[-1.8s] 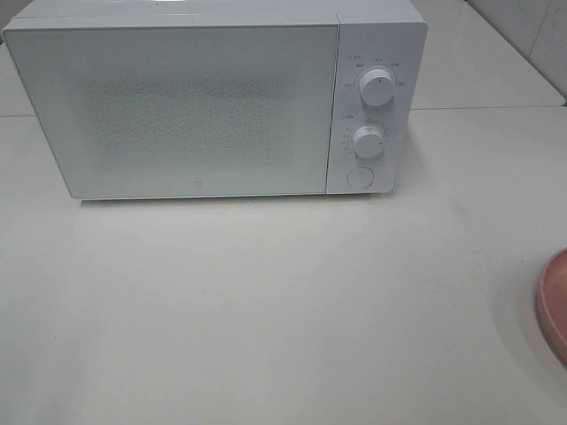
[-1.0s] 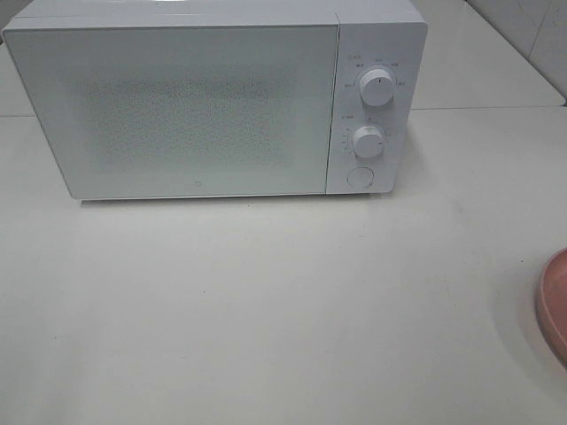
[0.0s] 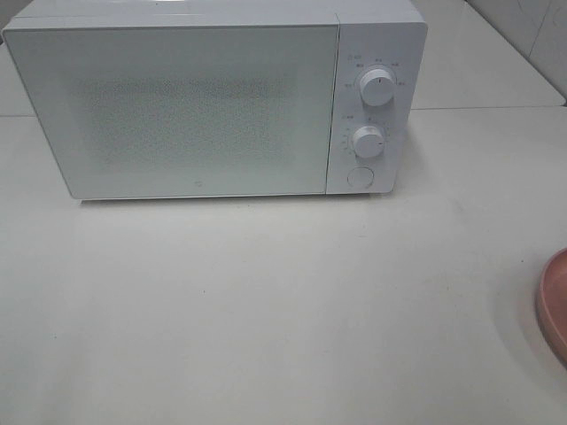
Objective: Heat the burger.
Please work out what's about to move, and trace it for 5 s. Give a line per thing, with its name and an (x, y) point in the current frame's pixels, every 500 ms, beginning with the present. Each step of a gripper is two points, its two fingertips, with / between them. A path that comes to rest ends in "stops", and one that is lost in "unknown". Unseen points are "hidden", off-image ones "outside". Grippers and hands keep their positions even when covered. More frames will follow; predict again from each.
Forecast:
black robot gripper: outside outside (529, 78)/(526, 94) (489, 107)/(486, 122) (441, 130)/(439, 143) (396, 158)/(398, 165) (379, 174)/(385, 177) (393, 174)/(398, 180) (403, 186)/(405, 196) (395, 206)/(397, 215) (385, 215)/(386, 223)

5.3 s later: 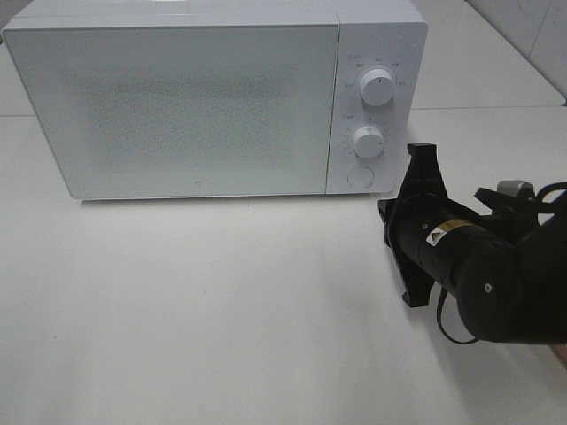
white microwave door: (184, 113) (184, 113) (184, 113) (184, 113) (184, 113) (174, 132) (145, 171) (122, 188) stops
black robot gripper: (380, 203)/(382, 211) (364, 181)/(365, 188) (358, 169)/(359, 176) (357, 170)/(358, 177) (356, 171)/(357, 178) (355, 172)/(356, 179) (355, 172)/(356, 179) (361, 169)/(362, 176) (377, 161)/(378, 169) (386, 167)/(386, 174) (381, 184)/(380, 191)

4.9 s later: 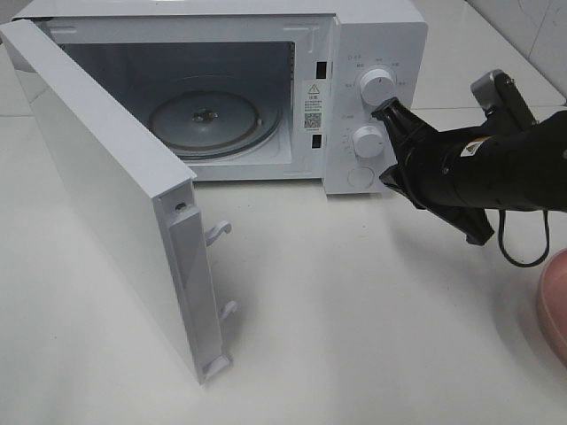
black robot gripper: (383, 174)/(382, 181) (374, 223)/(375, 232) (410, 280)/(415, 289) (438, 299)/(485, 285) (475, 315)/(518, 299) (513, 331)/(551, 313) (518, 336)/(555, 320) (519, 344)/(553, 327) (530, 350)/(558, 332) (550, 345)/(563, 337) (565, 334)/(565, 328)

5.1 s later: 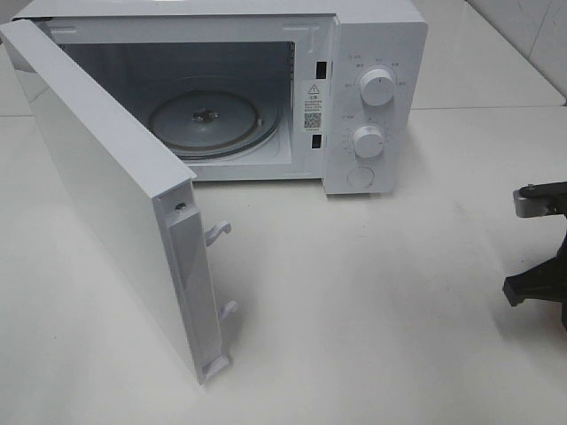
pink plate: hidden hidden hidden hidden hidden hidden (565, 269) (550, 253) (514, 248) (468, 237) (412, 228)
burger: hidden hidden hidden hidden hidden hidden (565, 243) (562, 222) (533, 212) (477, 194) (411, 178)
black robot gripper: (565, 332)/(565, 326) (565, 333)/(565, 327) (565, 338)/(565, 332) (565, 341)/(565, 334) (565, 338)/(565, 329) (565, 333)/(565, 322) (565, 327)/(565, 315) (565, 312)/(565, 299) (554, 305)/(554, 293) (517, 292)/(519, 279) (470, 279)/(472, 267)

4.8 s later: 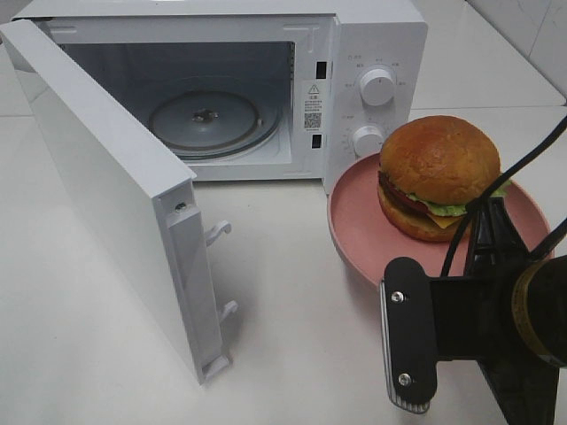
pink plate: (439, 227) (373, 230) (348, 224) (341, 240) (332, 232) (299, 212) (269, 197) (243, 181) (214, 171) (207, 156) (204, 142)
burger: (439, 179) (368, 176) (337, 169) (323, 189) (315, 182) (286, 164) (254, 151) (226, 138) (197, 132) (190, 124) (189, 111)
black robot gripper: (493, 279)/(494, 267) (435, 280)/(438, 267) (419, 270)/(423, 259) (411, 295)/(418, 283) (402, 291)/(410, 278) (367, 260)/(373, 249) (332, 236)/(337, 225) (296, 217)/(301, 207) (262, 203)/(266, 193) (251, 187)/(254, 178) (242, 172)/(245, 163)

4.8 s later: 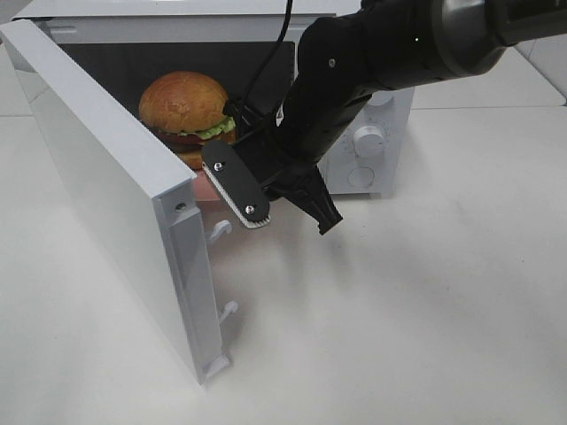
pink plate: (204, 149) (204, 134) (205, 120) (214, 118) (216, 117) stops
burger: (186, 120) (193, 100) (201, 81) (211, 80) (213, 81) stops
black robot gripper: (245, 178)/(248, 169) (239, 165)/(241, 156) (234, 154)/(236, 145) (234, 152)/(235, 143) (232, 151)/(233, 142) (230, 150)/(230, 140) (229, 152)/(229, 128) (239, 161)/(239, 124) (254, 174)/(254, 128) (280, 188)/(281, 140) (319, 191)/(326, 145)

